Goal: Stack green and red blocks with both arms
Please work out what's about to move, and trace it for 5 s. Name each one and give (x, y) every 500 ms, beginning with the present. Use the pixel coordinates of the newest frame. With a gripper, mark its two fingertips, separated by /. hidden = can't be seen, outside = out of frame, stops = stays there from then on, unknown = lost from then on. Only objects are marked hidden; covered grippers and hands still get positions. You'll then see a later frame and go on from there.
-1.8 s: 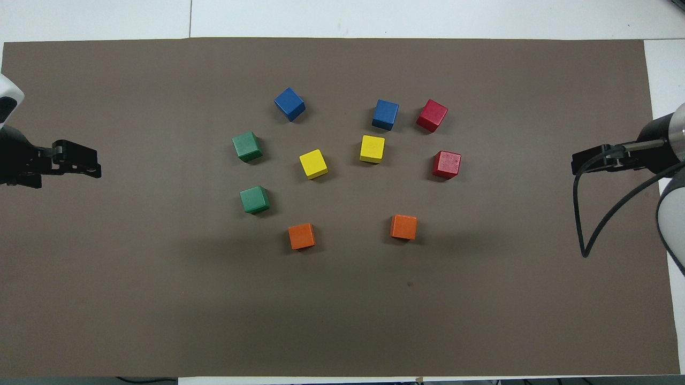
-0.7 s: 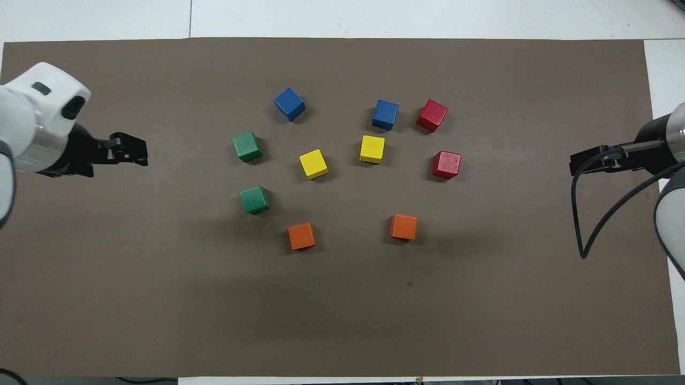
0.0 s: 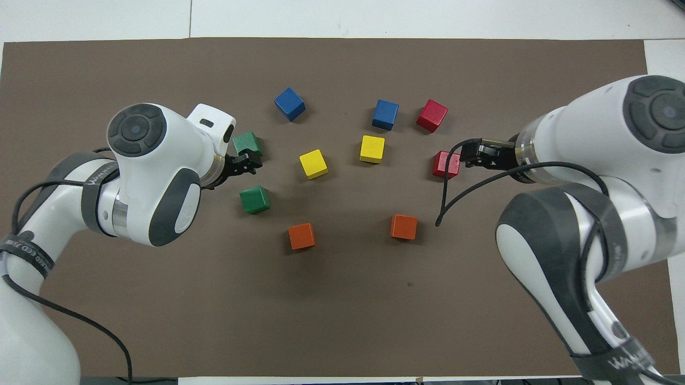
green block: (254, 200) (254, 200) (252, 200) (180, 178) (142, 172) (128, 172) stops
green block: (247, 147) (247, 147) (247, 147) (247, 147) (247, 147) (247, 147) (247, 147) (247, 147) (247, 147) (246, 148) (192, 147)
red block: (446, 165) (446, 165) (446, 165) (446, 165) (446, 165) (488, 159) (530, 165) (543, 170) (545, 170) hidden (545, 170)
robot's left gripper: (252, 169)/(214, 183) (263, 182)/(228, 198) (265, 191)/(242, 202) (180, 167)/(158, 175) (133, 165)/(110, 169) (138, 168)/(116, 170) (140, 162)/(102, 165) (213, 121)/(176, 134) (242, 120)/(208, 136) (261, 137)/(231, 152) (231, 136)/(211, 146)
robot's right gripper: (512, 173)/(466, 160) (478, 165)/(440, 149) (469, 169)/(434, 153) (467, 172)/(432, 159) (458, 175)/(437, 168) (482, 168)/(460, 164) (554, 172)/(531, 173) (556, 176)/(534, 178) (569, 166)/(530, 170) (516, 137)/(473, 130) (463, 124)/(425, 112)

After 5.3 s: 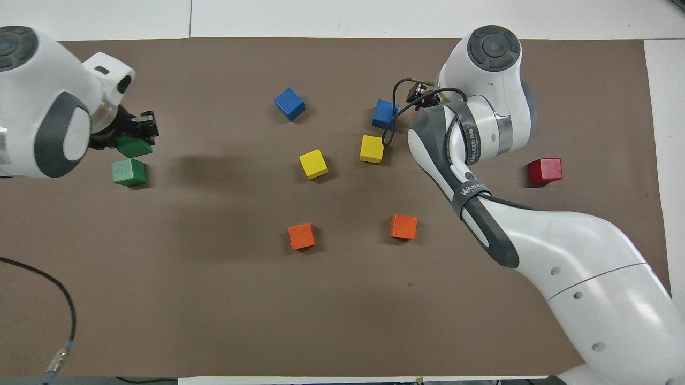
green block: (133, 143) (104, 159) (110, 165) (114, 169) stops
red block: hidden (431, 115) (431, 115) (434, 112) (545, 147) (566, 163) (560, 166) stops
robot's left gripper: (156, 138)/(132, 144) (119, 157)/(96, 159) (126, 163)/(104, 165) (130, 168)/(108, 170) (125, 164)/(84, 168) (67, 184)/(11, 189) (59, 193)/(2, 199) (72, 170)/(16, 174) (62, 186)/(5, 192) (62, 187)/(5, 192) (57, 187)/outside
robot's right gripper: (457, 119)/(421, 107) (453, 118)/(420, 103) (446, 123)/(423, 112) (455, 119)/(435, 112) (556, 139)/(531, 141) (576, 162)/(552, 165) (567, 165)/(545, 169) (571, 164)/(541, 168) (581, 156)/(540, 161) (626, 151)/(577, 161) (657, 184)/(601, 193)

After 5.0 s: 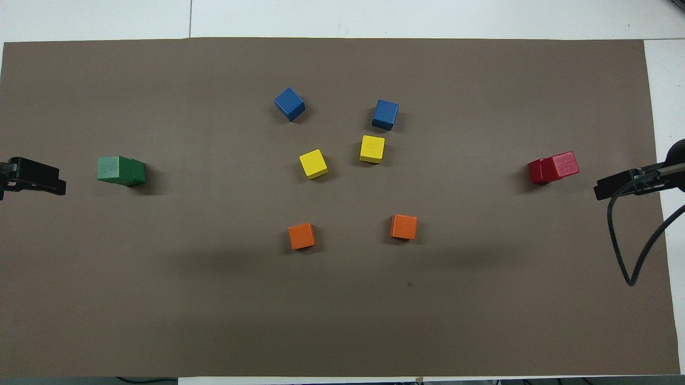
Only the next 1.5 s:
robot's left gripper: (57, 187)/outside (57, 187)/outside (57, 187)/outside (91, 181)/(33, 181)
robot's right gripper: (656, 184)/(600, 193) (642, 179)/(584, 186) (643, 176)/(585, 182) (643, 178)/(585, 180)

